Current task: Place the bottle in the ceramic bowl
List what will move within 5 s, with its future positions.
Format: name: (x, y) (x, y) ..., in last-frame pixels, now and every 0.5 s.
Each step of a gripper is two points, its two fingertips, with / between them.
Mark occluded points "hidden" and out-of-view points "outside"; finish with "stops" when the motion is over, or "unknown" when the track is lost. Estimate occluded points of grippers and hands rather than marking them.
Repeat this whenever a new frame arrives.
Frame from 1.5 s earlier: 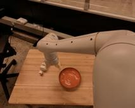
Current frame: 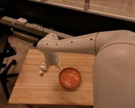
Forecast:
robot's right gripper: (47, 71)/(60, 70) (47, 71)/(60, 70) (47, 71)/(60, 70) (47, 71)/(60, 70) (47, 71)/(60, 70) (47, 71)/(61, 70) (41, 68)/(54, 65) (35, 63)/(47, 61) (38, 63)/(48, 61) (38, 63)/(49, 61) (40, 64)/(50, 62)

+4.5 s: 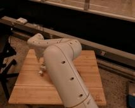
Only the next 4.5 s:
clear plastic bottle with white cap: (44, 67) (44, 67) (43, 67) (45, 66) (49, 67) (57, 70) (64, 73) (67, 75) (68, 77) (70, 78)
robot's right gripper: (38, 63)/(49, 61) (40, 64)/(50, 62) (41, 65)/(49, 64) (44, 63)/(45, 63) (49, 64)/(50, 63) (59, 67)/(60, 67) (65, 70)/(67, 71) (64, 72)/(74, 74) (62, 74)/(75, 74) (62, 74)/(76, 74)

